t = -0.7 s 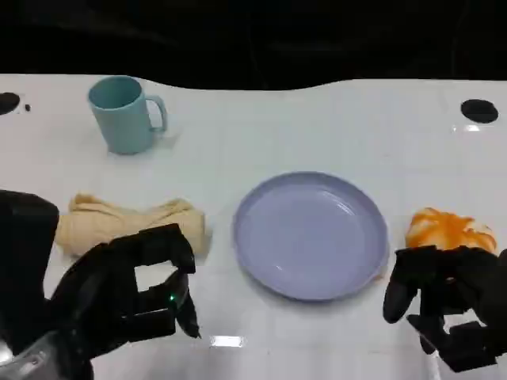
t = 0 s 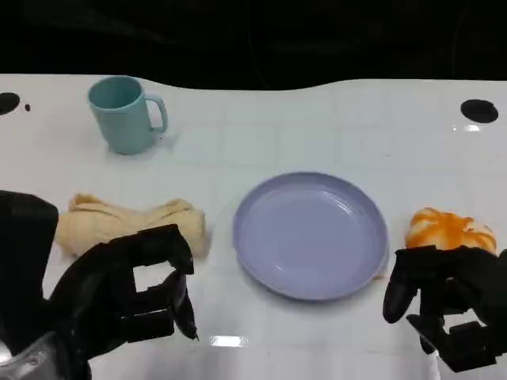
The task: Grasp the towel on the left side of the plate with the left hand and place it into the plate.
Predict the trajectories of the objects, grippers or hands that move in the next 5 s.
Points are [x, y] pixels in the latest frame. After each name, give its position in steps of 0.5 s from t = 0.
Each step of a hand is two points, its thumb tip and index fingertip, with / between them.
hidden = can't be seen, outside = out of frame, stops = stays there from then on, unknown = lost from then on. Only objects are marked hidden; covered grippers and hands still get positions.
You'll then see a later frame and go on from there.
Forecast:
rolled beige towel: [132, 227] [132, 227] [132, 227] [132, 227] [130, 231] [127, 236] [134, 225] [178, 189] [239, 186] [286, 209] [290, 228]
left black robot hand: [179, 274]/[191, 272] [170, 258]/[194, 252] [178, 261]/[195, 207] [153, 259]/[182, 175] [142, 255]/[170, 188] [136, 251]/[158, 211] [141, 241]/[162, 201] [184, 214]/[205, 160] [244, 215]/[268, 157] [290, 236]/[320, 180] [295, 245]/[331, 182]
right black robot hand: [407, 317]/[390, 321] [403, 319]/[385, 323] [398, 317]/[380, 321] [397, 317]/[379, 321] [396, 318]/[379, 323] [395, 320]/[378, 324] [394, 320]/[376, 324] [392, 321]/[375, 325] [391, 322]/[373, 326] stops

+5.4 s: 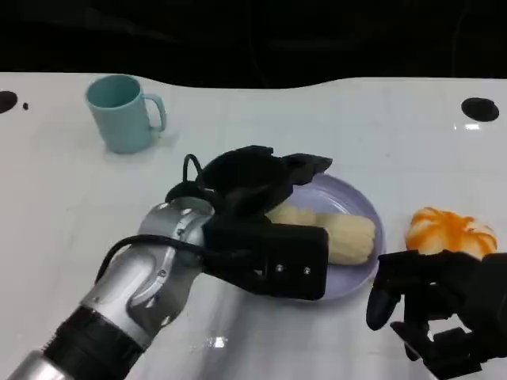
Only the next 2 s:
left black robot hand: [297, 241]/[332, 161] [270, 239]/[296, 175] [220, 233]/[260, 225] [181, 270]/[201, 270] [173, 277]/[185, 277]

